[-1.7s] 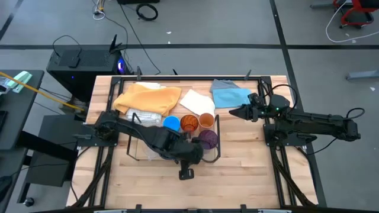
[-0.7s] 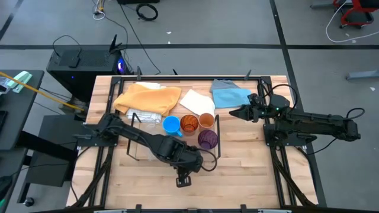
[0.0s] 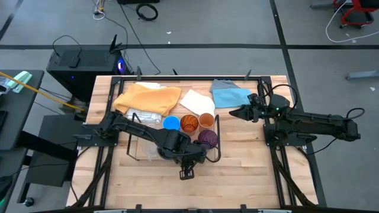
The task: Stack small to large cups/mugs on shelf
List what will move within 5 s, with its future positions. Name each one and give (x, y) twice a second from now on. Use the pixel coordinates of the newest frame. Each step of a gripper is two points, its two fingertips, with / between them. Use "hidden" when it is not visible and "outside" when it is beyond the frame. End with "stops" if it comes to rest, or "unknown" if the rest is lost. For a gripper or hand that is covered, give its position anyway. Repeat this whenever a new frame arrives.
robot's left gripper: (190, 163)/(190, 163) (192, 159)/(192, 159) (193, 157)/(193, 158) (206, 156)/(206, 156) (239, 127)/(239, 127) (211, 112)/(211, 112) (179, 114)/(179, 114) (162, 115)/(162, 116) (150, 116)/(150, 116) (151, 124)/(151, 124) (149, 125)/(149, 125)
robot's right gripper: (231, 113)/(229, 112) (231, 113)/(229, 112) (231, 113)/(229, 112) (232, 113)/(230, 112) (236, 112)/(233, 111) (236, 111)/(233, 111) (236, 109)/(233, 109) (236, 106)/(233, 106) stops

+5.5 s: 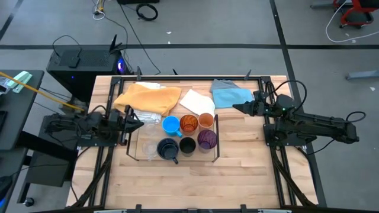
robot's right gripper: (235, 105)/(233, 105) (235, 105)/(233, 105) (235, 105)/(233, 105) (235, 104)/(233, 104) (244, 101)/(241, 98) (252, 107)/(249, 102) (252, 103)/(251, 98) (254, 109)/(251, 104) (242, 121)/(241, 116) (238, 121)/(237, 118) (236, 120)/(236, 120)

